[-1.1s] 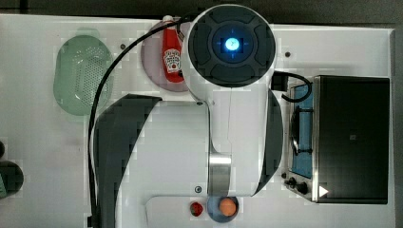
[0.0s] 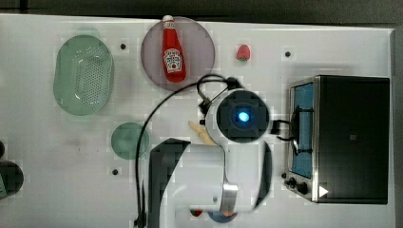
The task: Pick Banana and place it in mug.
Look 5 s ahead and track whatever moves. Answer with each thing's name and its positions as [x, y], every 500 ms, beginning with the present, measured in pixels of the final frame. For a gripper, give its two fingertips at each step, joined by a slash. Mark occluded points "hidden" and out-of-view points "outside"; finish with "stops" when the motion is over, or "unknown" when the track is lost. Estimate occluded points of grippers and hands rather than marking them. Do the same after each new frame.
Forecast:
peeled yellow banana: [205, 135] [205, 135] [205, 135] hidden hidden hidden hidden [157, 142] [140, 145] [135, 148] [135, 146]
gripper: [233, 141]/[210, 115] [221, 159]/[199, 143] [226, 146]/[203, 134] [215, 141]/[201, 135] [217, 139]/[206, 133] [229, 125]/[216, 118] [201, 127]/[185, 122] [139, 146]/[125, 145] [116, 146]/[101, 143] [129, 155]/[117, 150] [140, 153]/[117, 142]

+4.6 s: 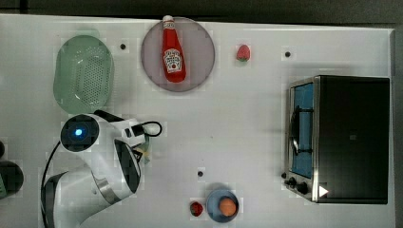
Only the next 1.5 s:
gripper: [132, 154]/[119, 149] [140, 153]/[116, 140] [154, 140]/[128, 123] [203, 132]/[176, 98]

